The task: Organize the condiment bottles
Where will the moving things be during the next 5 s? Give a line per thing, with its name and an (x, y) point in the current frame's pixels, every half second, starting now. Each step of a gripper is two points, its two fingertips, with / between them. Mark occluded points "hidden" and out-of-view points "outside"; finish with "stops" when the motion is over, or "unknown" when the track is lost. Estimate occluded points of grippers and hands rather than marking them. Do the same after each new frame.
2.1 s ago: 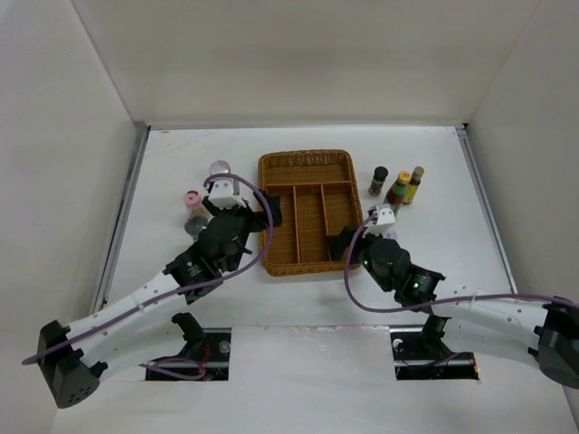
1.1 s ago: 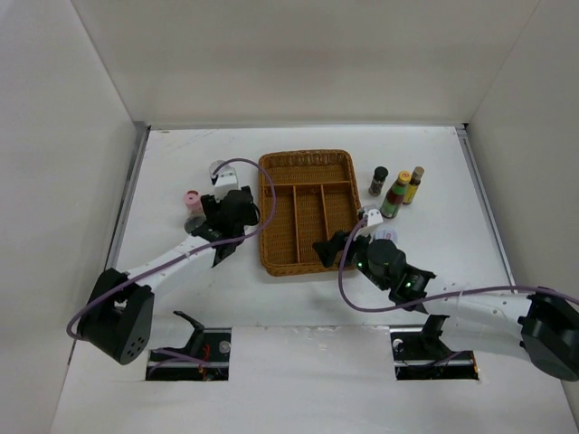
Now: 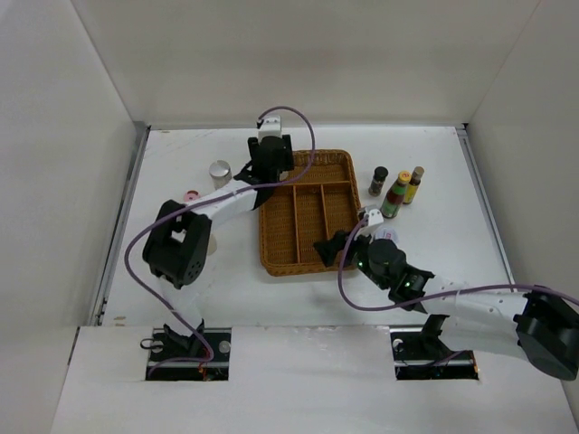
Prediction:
tall silver-lidded jar: (223, 182) (223, 182) hidden hidden hidden (281, 193) stops
robot's left gripper: (267, 155)/(285, 154) (265, 162)/(294, 161) (207, 158)/(238, 147) (210, 175)/(228, 169) (230, 162)/(251, 157) (268, 181)/(288, 181) (272, 178)/(292, 178) (254, 172)/(288, 171) (173, 218)/(204, 200) (186, 232)/(210, 219) (221, 207)/(243, 201)

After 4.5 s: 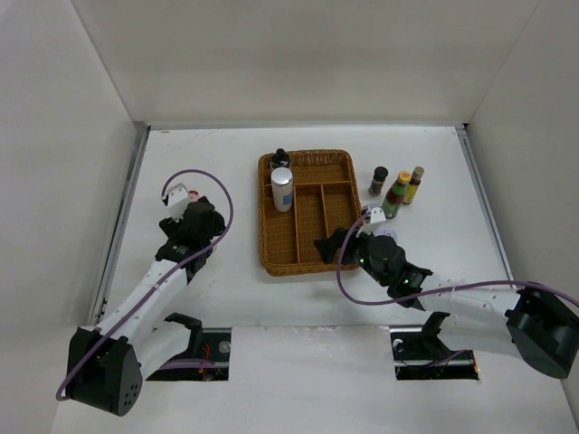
pink-lidded spice jar: (196, 206) (196, 206) (196, 206) (196, 206) hidden hidden hidden hidden hidden (280, 234) (280, 234)
robot's left gripper: (186, 232)/(210, 219) (221, 207)/(243, 201) (267, 200)/(288, 198) (271, 199)/(297, 198) (225, 191)/(258, 182) (183, 208)/(208, 194) (184, 200)/(197, 192) (243, 193)/(259, 191) (268, 217)/(284, 218) (264, 225)/(291, 228) (234, 204)/(266, 202)
robot's right gripper: (315, 241)/(338, 236) (315, 242)/(338, 236) (315, 240)/(338, 235) (315, 240)/(338, 235) (315, 240)/(338, 235) (314, 241)/(337, 236) (314, 243)/(337, 237) (326, 236)/(332, 234) (334, 230)/(345, 228) (357, 213)/(372, 214) (375, 225)/(406, 231)

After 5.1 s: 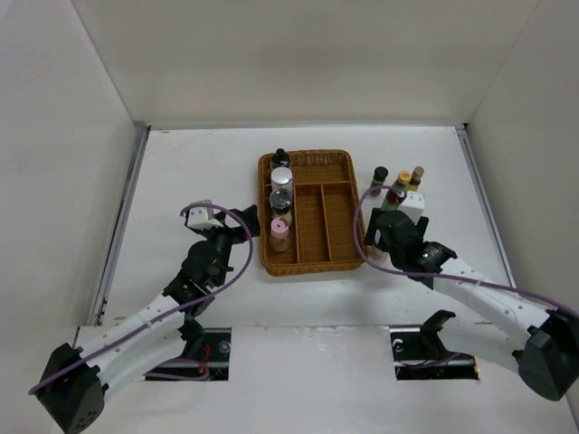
short white-lidded jar: (383, 244) (383, 244) (339, 205) (313, 193) stops
red sauce bottle with green label: (395, 195) (395, 195) (395, 195) (395, 195) (395, 195) (395, 195) (395, 195) (395, 195) (387, 196) (352, 197) (320, 197)
robot's right gripper: (372, 230)/(402, 235) (376, 231)/(398, 235) (327, 182)/(350, 182) (300, 186)/(320, 184) (298, 184)/(321, 181) (318, 160)/(339, 160) (401, 158)/(427, 166) (395, 169)/(414, 175) (398, 173)/(410, 177) (371, 159)/(385, 160) (310, 176)/(323, 174)

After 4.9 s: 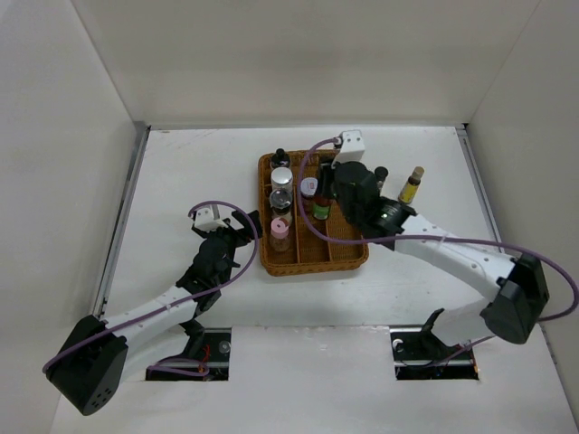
red sauce bottle with green label: (323, 195) (310, 204) stops
small black-capped pepper jar: (378, 181) (378, 181) (378, 181) (378, 181) (378, 181) (378, 181) (372, 183) (352, 198) (315, 234) (311, 237) (311, 237)
robot's right gripper: (319, 170)/(331, 168) (303, 183)/(314, 180) (302, 183)/(313, 181) (300, 171)/(328, 167) (367, 158)/(389, 163) (369, 163)/(389, 167) (373, 168)/(386, 171) (341, 190)/(356, 189) (307, 226)/(321, 223) (299, 228)/(323, 222) (384, 174)/(408, 182)

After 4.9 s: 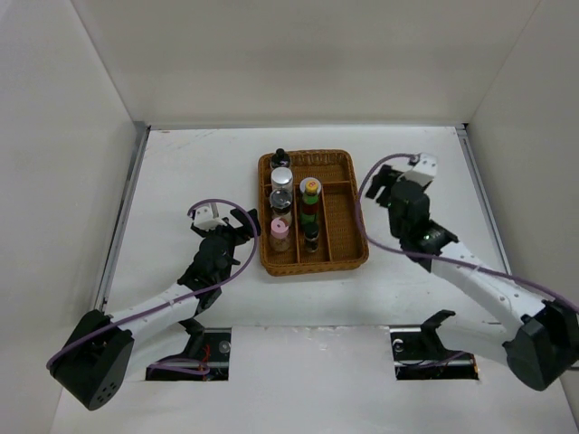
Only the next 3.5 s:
slim yellow-labeled bottle: hidden (412, 185) (412, 185) (400, 168) (348, 183) (341, 186) stops
robot's left gripper: (227, 217)/(254, 209) (228, 217)/(256, 210) (229, 218)/(256, 210) (229, 218)/(256, 210) (218, 216)/(245, 205) (210, 220)/(238, 207) (210, 221)/(237, 207) (205, 221)/(231, 206)
robot's right gripper: (375, 177)/(399, 183) (411, 165)/(433, 175) (413, 170)/(425, 175) (402, 153)/(413, 157) (347, 168)/(358, 169) (339, 174)/(349, 174) (328, 171)/(349, 170) (366, 171)/(395, 180)

